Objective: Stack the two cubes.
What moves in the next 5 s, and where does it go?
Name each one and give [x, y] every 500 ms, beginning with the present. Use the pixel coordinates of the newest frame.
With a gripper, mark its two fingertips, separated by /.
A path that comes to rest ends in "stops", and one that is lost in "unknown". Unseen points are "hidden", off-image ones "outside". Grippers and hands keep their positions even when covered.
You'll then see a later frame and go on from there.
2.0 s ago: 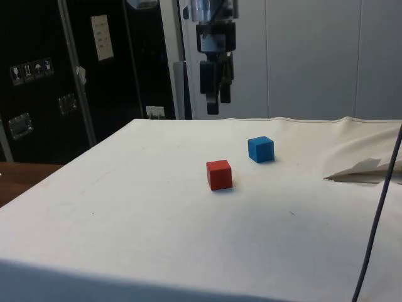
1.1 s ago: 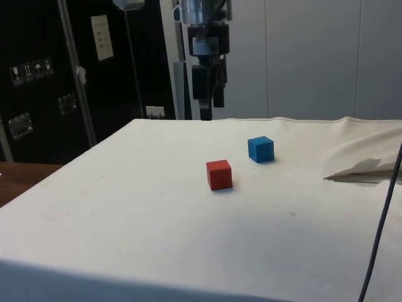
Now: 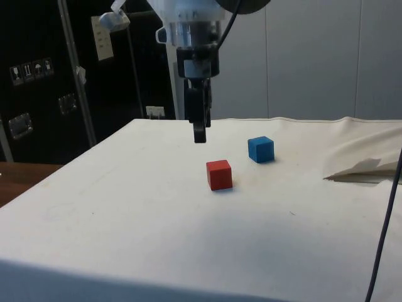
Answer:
black two-finger gripper: [200, 141]/[206, 126] [203, 151]/[205, 134] [210, 153]/[209, 137] [215, 158]/[210, 143] [219, 167]/[214, 152] [222, 168]/[215, 152] [224, 168]/[216, 153] [226, 172]/[217, 157] [227, 177]/[218, 162] [227, 179]/[218, 164] [226, 180]/[219, 167]

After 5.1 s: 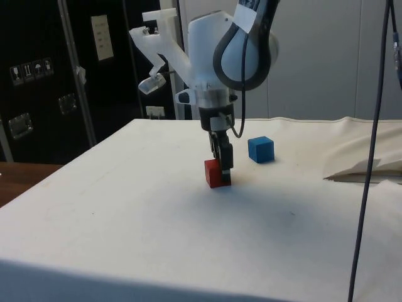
red cube: [217, 173] [216, 164] [217, 151] [218, 142] [220, 134] [225, 125] [240, 122] [253, 120] [259, 119] [261, 121] [262, 124]
black two-finger gripper: [226, 181]/[219, 168] [225, 172]/[219, 159] [227, 159]/[220, 147] [227, 151]/[220, 139] [229, 142]/[222, 130] [234, 133]/[227, 122] [249, 130]/[242, 120] [262, 127]/[254, 117] [268, 126]/[260, 117] [270, 128]/[262, 119] [270, 130]/[263, 122]

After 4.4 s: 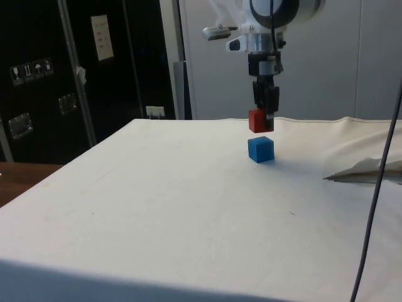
red cube: [261, 120] [262, 123] [263, 126] [263, 131] stops
black two-finger gripper: [269, 127]/[262, 118] [270, 130]/[263, 121] [271, 132]/[264, 124] [271, 131]/[262, 122] [271, 131]/[262, 121] [257, 125]/[250, 117] [243, 122]/[239, 113] [232, 118]/[232, 110] [222, 114]/[224, 106] [214, 113]/[219, 104] [201, 111]/[209, 102]

